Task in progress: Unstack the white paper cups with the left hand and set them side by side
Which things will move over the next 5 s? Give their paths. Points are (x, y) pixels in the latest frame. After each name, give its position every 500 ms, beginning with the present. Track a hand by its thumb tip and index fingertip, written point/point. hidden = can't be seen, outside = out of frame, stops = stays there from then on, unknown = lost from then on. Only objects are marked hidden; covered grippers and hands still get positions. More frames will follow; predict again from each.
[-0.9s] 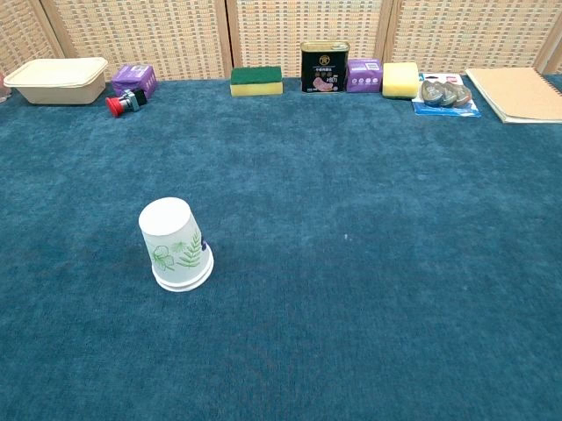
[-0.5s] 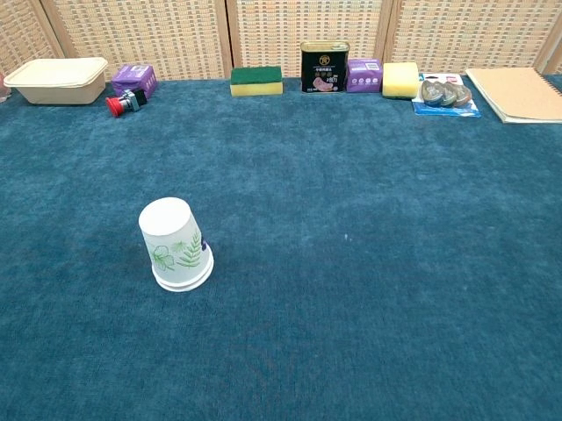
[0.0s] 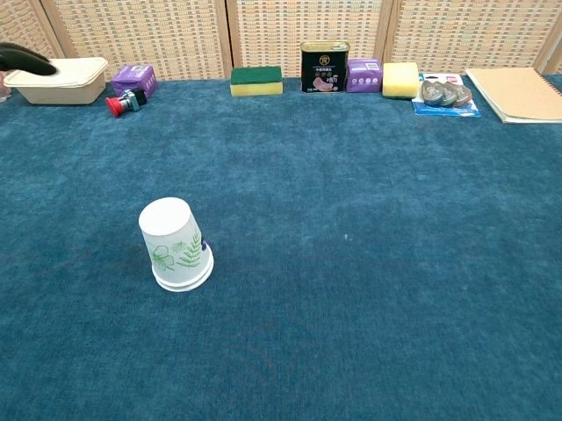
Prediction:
white paper cup with leaf print: (175, 241) (175, 241) (175, 241) (175, 241) (173, 238) (165, 222) (113, 164) (85, 187) (91, 216) (106, 225) (113, 231)
five-fingered robot hand: (0, 162)/(55, 71) (101, 230)/(175, 140) (133, 241)/(189, 177) (145, 244)/(186, 197) (146, 237)/(180, 195) (134, 217)/(169, 175) (70, 156)/(109, 108) (44, 181)/(82, 135) (55, 210)/(90, 168) (75, 219)/(108, 179) (81, 222)/(116, 181)

